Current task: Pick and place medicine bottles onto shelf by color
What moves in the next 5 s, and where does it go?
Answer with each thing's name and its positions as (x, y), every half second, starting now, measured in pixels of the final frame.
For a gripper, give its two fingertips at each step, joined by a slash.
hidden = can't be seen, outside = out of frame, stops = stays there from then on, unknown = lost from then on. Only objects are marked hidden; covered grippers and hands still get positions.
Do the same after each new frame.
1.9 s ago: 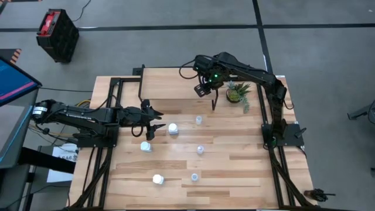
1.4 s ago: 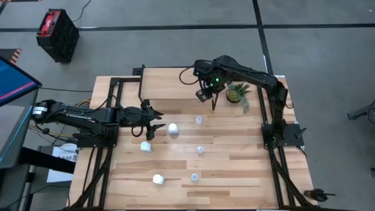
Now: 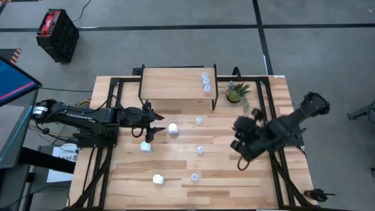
white medicine bottle with blue label: (173, 129) (173, 129) (173, 128) (172, 125) (170, 121) (164, 105) (158, 86) (154, 74) stops
robot's left gripper: (165, 119)/(166, 128) (166, 121)/(167, 130) (171, 123)/(172, 133) (174, 124)/(175, 132) (171, 121)/(171, 126) (157, 86)/(157, 92) (151, 69)/(152, 74) (153, 70)/(153, 76) (153, 68)/(154, 77) (156, 62)/(158, 72) (150, 100)/(150, 109)
robot's right gripper: (231, 128)/(235, 122) (223, 143)/(225, 139) (218, 144)/(220, 140) (215, 146)/(217, 142) stops

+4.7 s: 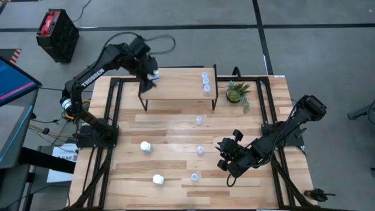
white medicine bottle with blue label: (146, 147) (146, 147) (146, 147) (146, 147) (148, 147) (151, 145) (152, 145) (151, 144) hidden (153, 88) (151, 85)
robot's left gripper: (155, 77)/(156, 86) (149, 108)/(148, 118) (137, 128)/(136, 139) (136, 137)/(137, 147) (142, 139)/(142, 149) (150, 141)/(150, 152) (152, 139)/(153, 149) (151, 141)/(152, 146) (157, 114)/(157, 120) (153, 86)/(154, 91) (151, 83)/(152, 88)

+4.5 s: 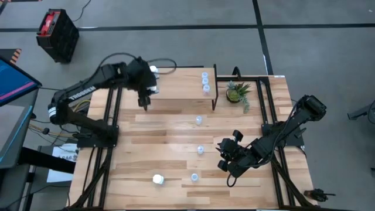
robot's left gripper: (153, 86)/(154, 91) (151, 83)/(152, 88) (155, 84)/(155, 89) (155, 82)/(155, 89) (154, 74)/(155, 84) (156, 92)/(155, 102) (155, 117)/(153, 128) (150, 136)/(146, 148) (145, 146)/(143, 159) (149, 162)/(146, 173) (152, 172)/(149, 183)

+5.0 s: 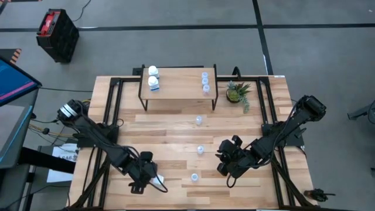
white medicine bottle with blue label: (158, 179) (159, 180) (159, 181) (161, 176) (159, 138) (157, 123) (155, 107) (154, 92) (154, 89) stops
robot's left gripper: (152, 172)/(149, 183) (158, 175)/(155, 185) (161, 176)/(159, 186) (163, 174)/(161, 179) (159, 133)/(158, 139) (155, 107)/(155, 113) (153, 97)/(153, 102) (155, 92)/(155, 97) (153, 88)/(153, 93) stops

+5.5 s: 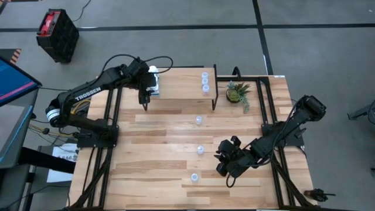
robot's left gripper: (153, 82)/(154, 91) (153, 82)/(153, 92) (149, 83)/(151, 93) (151, 112)/(150, 121) (152, 134)/(149, 143) (151, 125)/(151, 134) (149, 115)/(150, 125) (143, 114)/(143, 122) (146, 121)/(146, 127) (147, 124)/(147, 130) (148, 126)/(147, 131)
robot's right gripper: (213, 156)/(215, 152) (213, 156)/(216, 152) (213, 156)/(216, 152) (212, 153)/(214, 150) (210, 147)/(212, 143) (211, 149)/(213, 146) (210, 149)/(213, 146) (210, 149)/(213, 145) (211, 149)/(213, 146) (211, 149)/(213, 146) (209, 144)/(212, 141)

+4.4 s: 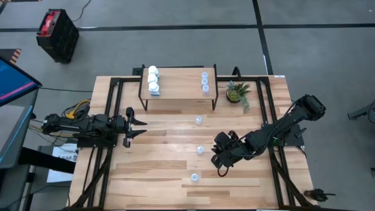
robot's right gripper: (211, 149)/(213, 146) (210, 146)/(212, 142) (208, 139)/(211, 136) (206, 133)/(208, 129) (197, 125)/(204, 118) (189, 121)/(197, 115) (192, 120)/(201, 115) (196, 120)/(204, 116) (195, 120)/(204, 115) (197, 122)/(202, 119) (188, 125)/(192, 121)

